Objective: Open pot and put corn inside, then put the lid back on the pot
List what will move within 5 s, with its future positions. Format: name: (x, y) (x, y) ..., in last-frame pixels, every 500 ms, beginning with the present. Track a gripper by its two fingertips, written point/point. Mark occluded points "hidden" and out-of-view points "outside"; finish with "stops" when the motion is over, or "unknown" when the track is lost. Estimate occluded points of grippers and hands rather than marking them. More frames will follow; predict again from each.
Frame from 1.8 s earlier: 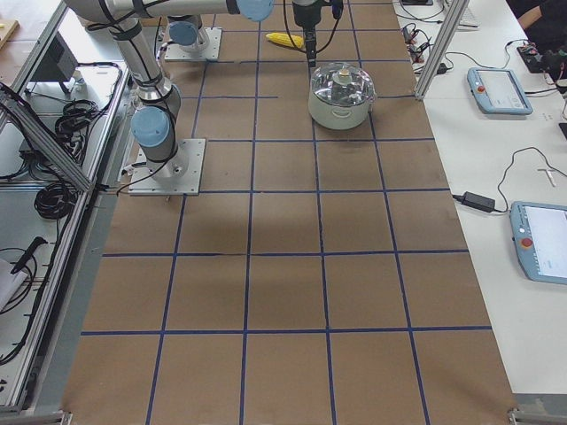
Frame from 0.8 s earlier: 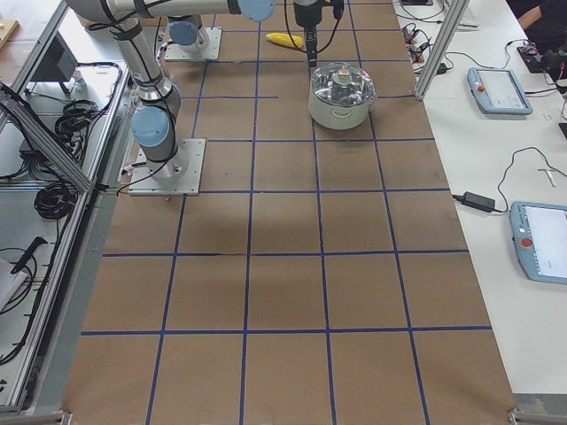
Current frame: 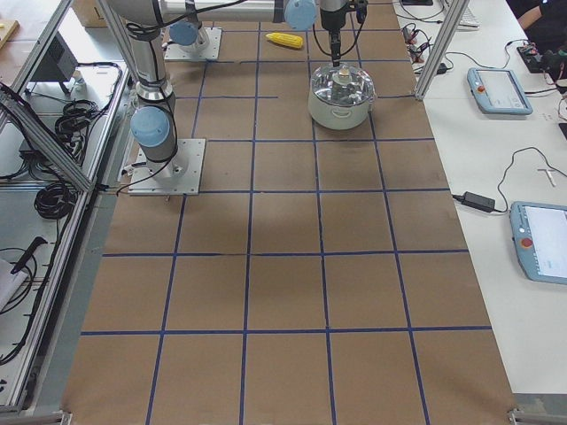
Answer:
robot's left gripper: outside outside outside outside/(290, 2) (287, 15)/(286, 24) (284, 28)/(281, 37) (281, 34)/(279, 43) (284, 38)/(282, 44) (286, 37)/(285, 40) (289, 30)/(288, 33) (297, 17)/(296, 21)
robot's right gripper: (337, 50)/(338, 67) (343, 56)/(346, 72) (341, 61)/(344, 77) (348, 60)/(351, 75) (351, 62)/(354, 78) (349, 67)/(352, 81) (346, 69)/(349, 84) (345, 68)/(348, 83) (342, 71)/(344, 84) (342, 74)/(344, 82) (344, 71)/(345, 79)

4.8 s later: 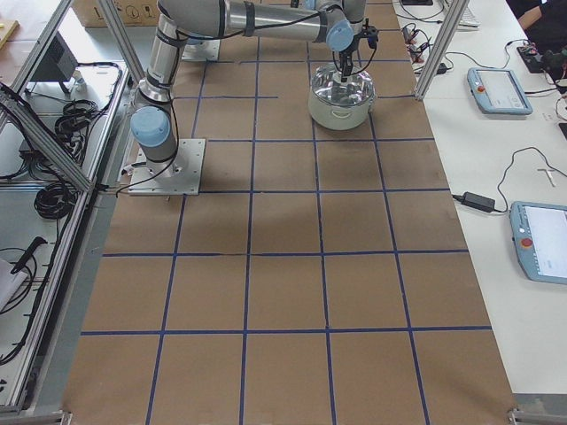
glass pot lid: (342, 84) (347, 70) (352, 57) (350, 46) (344, 45) (342, 56) (342, 60) (343, 63) (344, 65) (345, 61) (346, 56)
yellow corn cob: hidden hidden (323, 19) (329, 28) (336, 43) (339, 59) (340, 71) (341, 83) (341, 95) stops
robot's left gripper: (292, 23)/(292, 27) (305, 7)/(304, 11) (318, 13)/(318, 16) (329, 30)/(330, 34) (334, 40)/(334, 44) (336, 57)/(337, 61) (335, 76)/(335, 79) (342, 78)/(343, 83) (343, 71)/(345, 82) (336, 43)/(338, 54) (313, 4)/(316, 14)
robot's right gripper: (342, 73)/(344, 81) (348, 63)/(349, 72) (355, 44)/(357, 52) (349, 31)/(351, 39) (344, 33)/(346, 41) (344, 44)/(345, 53) (342, 46)/(344, 55) (343, 48)/(344, 57) (346, 52)/(346, 62) (346, 52)/(347, 61) (348, 41)/(350, 49)

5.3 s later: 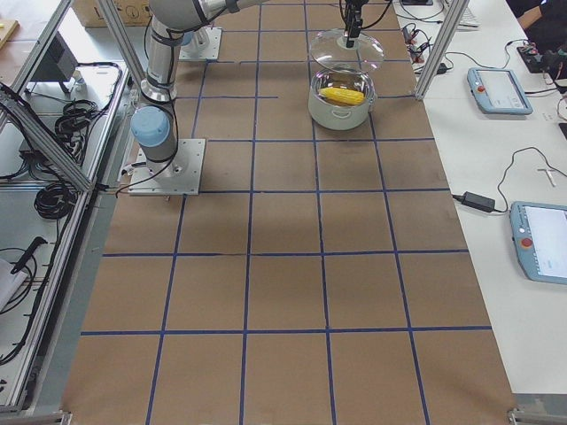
glass pot lid: (346, 51) (352, 59) (357, 67) (360, 73) (355, 76) (352, 78) (352, 77) (347, 79) (343, 81) stops
robot's right gripper: (348, 39)/(350, 48) (351, 44)/(354, 53) (361, 54)/(364, 63) (360, 62)/(363, 70) (355, 66)/(359, 74) (353, 66)/(356, 74) (353, 64)/(356, 72) (347, 64)/(350, 72) (341, 70)/(344, 78) stops

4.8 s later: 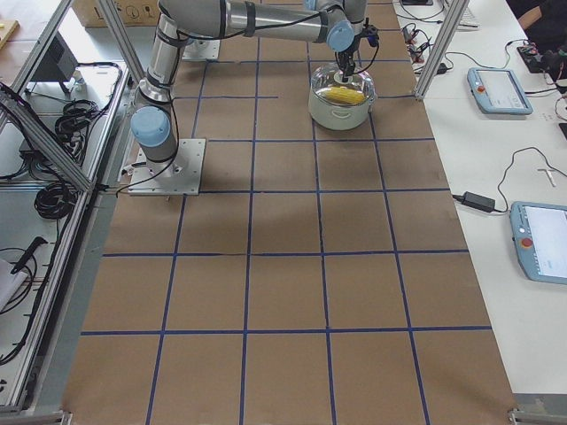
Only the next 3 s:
robot's right gripper: (342, 73)/(345, 81) (342, 74)/(345, 82) (344, 63)/(349, 77) (342, 55)/(346, 73) (314, 61)/(316, 80) (313, 54)/(315, 72) (314, 50)/(316, 69)

